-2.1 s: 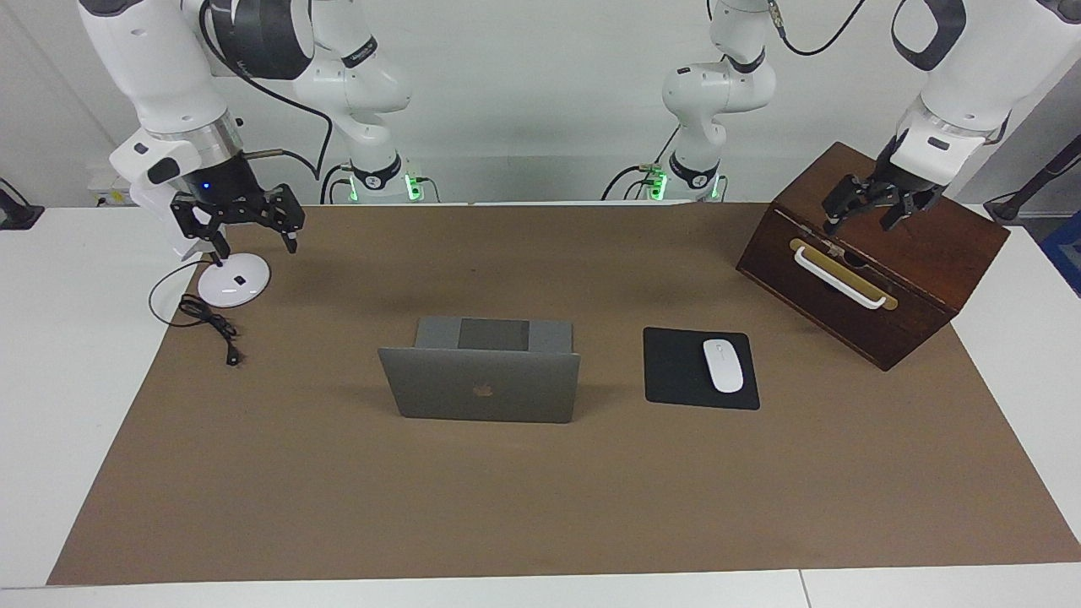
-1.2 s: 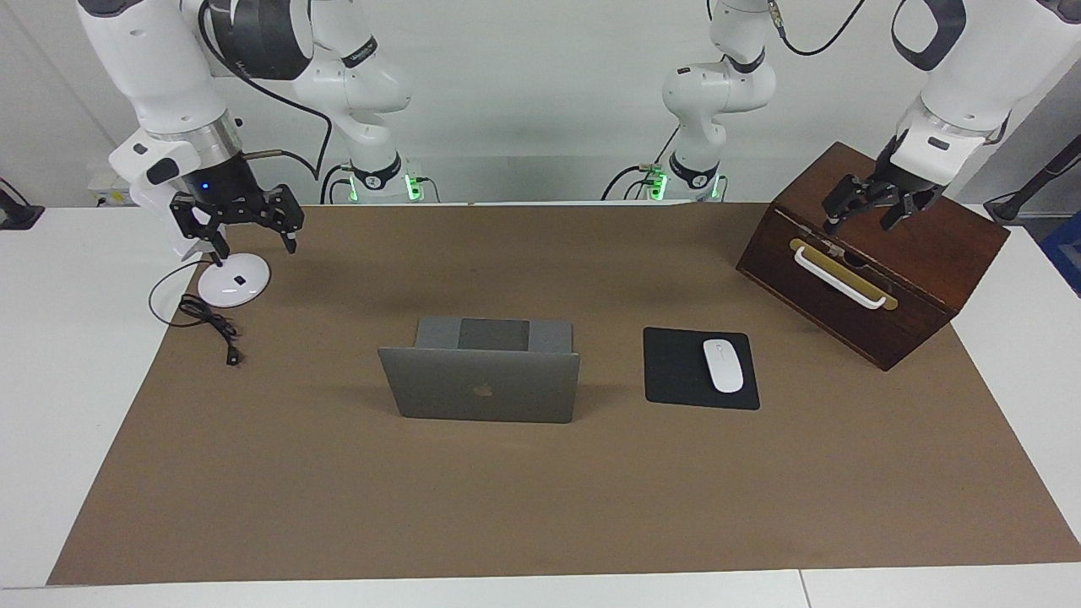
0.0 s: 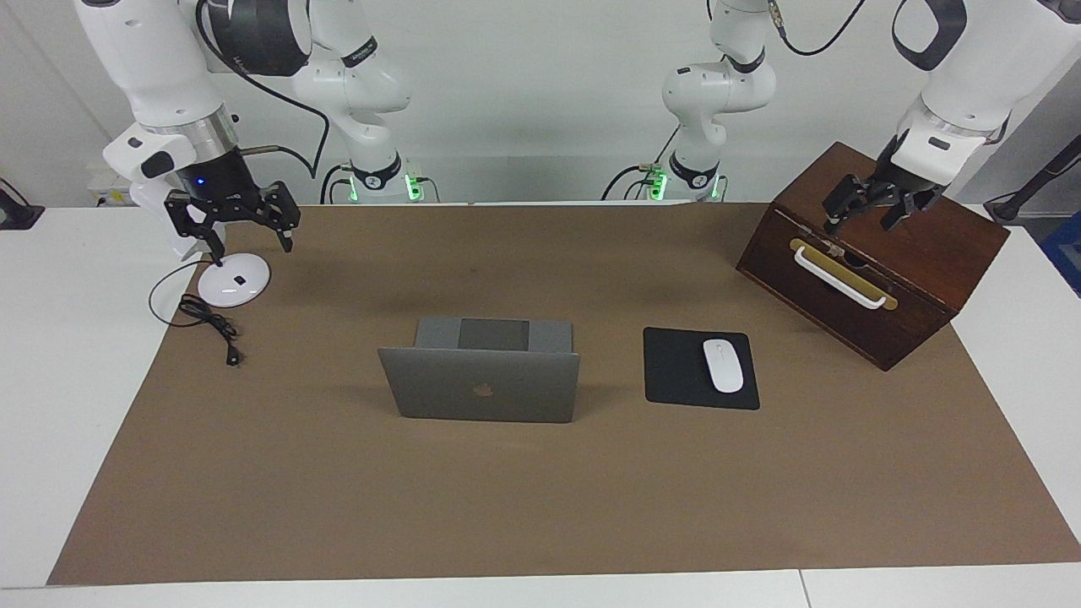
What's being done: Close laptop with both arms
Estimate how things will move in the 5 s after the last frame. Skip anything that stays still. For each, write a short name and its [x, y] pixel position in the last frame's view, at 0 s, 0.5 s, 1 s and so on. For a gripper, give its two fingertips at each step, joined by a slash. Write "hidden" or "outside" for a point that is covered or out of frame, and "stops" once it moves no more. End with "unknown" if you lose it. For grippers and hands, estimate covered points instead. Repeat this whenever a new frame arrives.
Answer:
robot's left gripper: [833, 229]/[885, 224] [835, 231]/[887, 225] [835, 232]/[882, 227] [851, 236]/[853, 236] [806, 263]/[807, 263] [731, 283]/[732, 283] [661, 285]/[661, 285] [604, 296]/[605, 297] [581, 307]/[581, 307] [576, 316]/[577, 316] [562, 328]/[562, 329]
robot's right gripper: [223, 255]/[286, 249] [221, 255]/[284, 250] [223, 269]/[275, 265] [234, 363]/[236, 363] [334, 441]/[334, 441] [434, 414]/[435, 414] [438, 413]/[439, 413] [448, 427]/[448, 427] [453, 430]/[454, 430] [469, 421]/[470, 421] [471, 421]/[471, 421]

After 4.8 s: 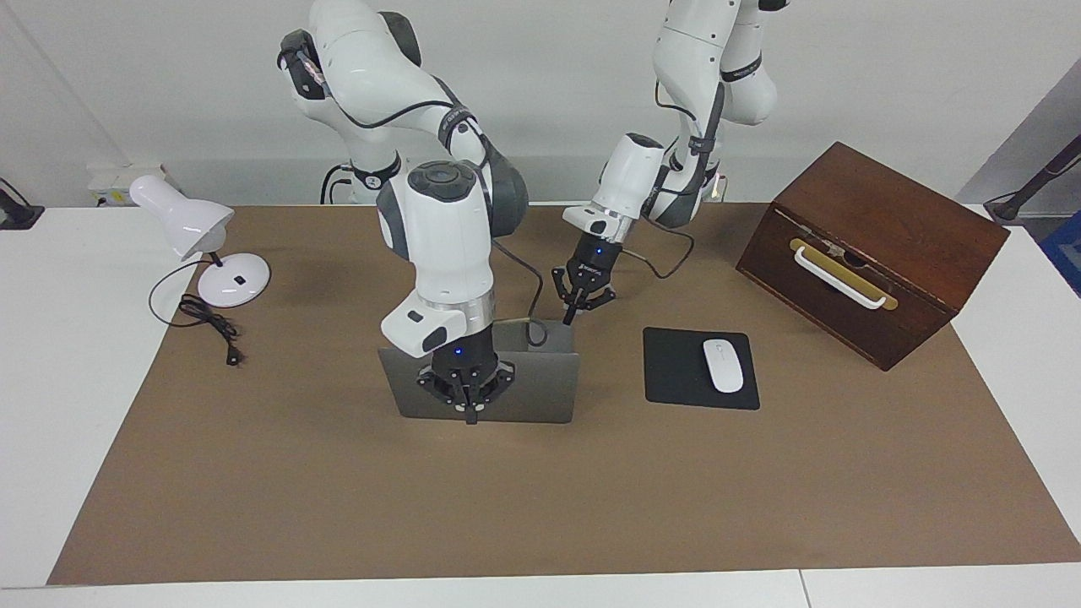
robot's right gripper: [470, 421]/[470, 421] [472, 420]/[473, 420] [471, 419]/[472, 419] [467, 415]/[467, 415] [471, 390]/[471, 390] [482, 371]/[482, 371] [471, 362]/[472, 362] [475, 372]/[475, 372] [477, 379]/[477, 379] stops

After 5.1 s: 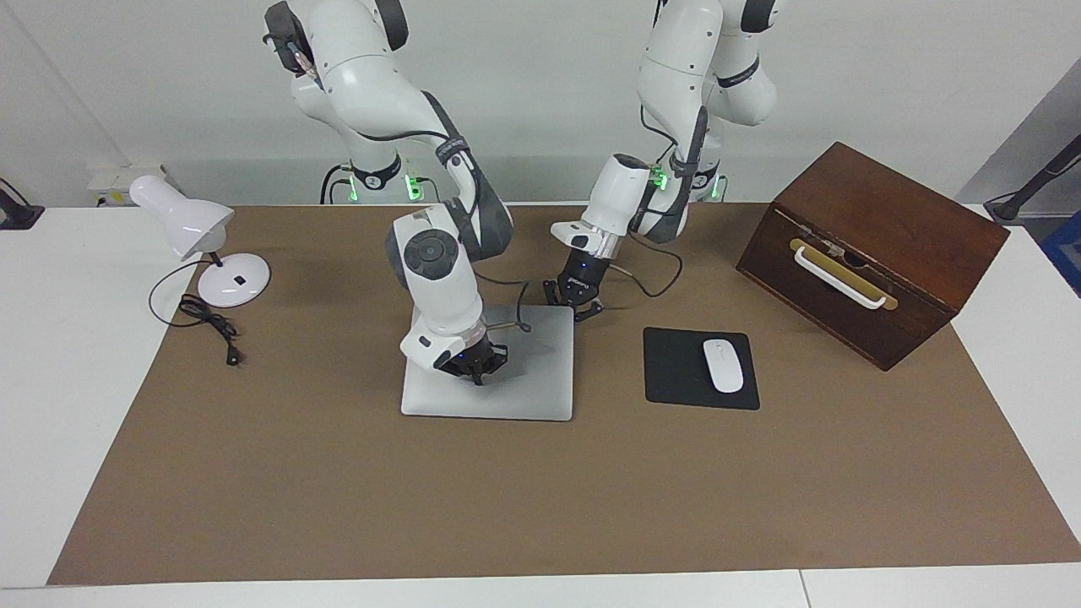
robot's left gripper: [557, 335]/[557, 335] [557, 335]/[557, 335] [562, 338]/[562, 338] [567, 337]/[567, 337] [575, 315]/[575, 315] [606, 284]/[607, 284] [667, 252]/[667, 252] [736, 246]/[749, 247] [785, 235]/[836, 233] [826, 230]/[878, 224] [822, 248]/[873, 242]
robot's right gripper: [478, 382]/[478, 382] [432, 361]/[432, 361] [251, 320]/[277, 317] [194, 301]/[257, 294] [208, 296]/[270, 289] [207, 293]/[270, 286] [199, 281]/[263, 275] [199, 281]/[263, 275] [199, 281]/[263, 274] [201, 271]/[266, 265] [210, 263]/[275, 256]

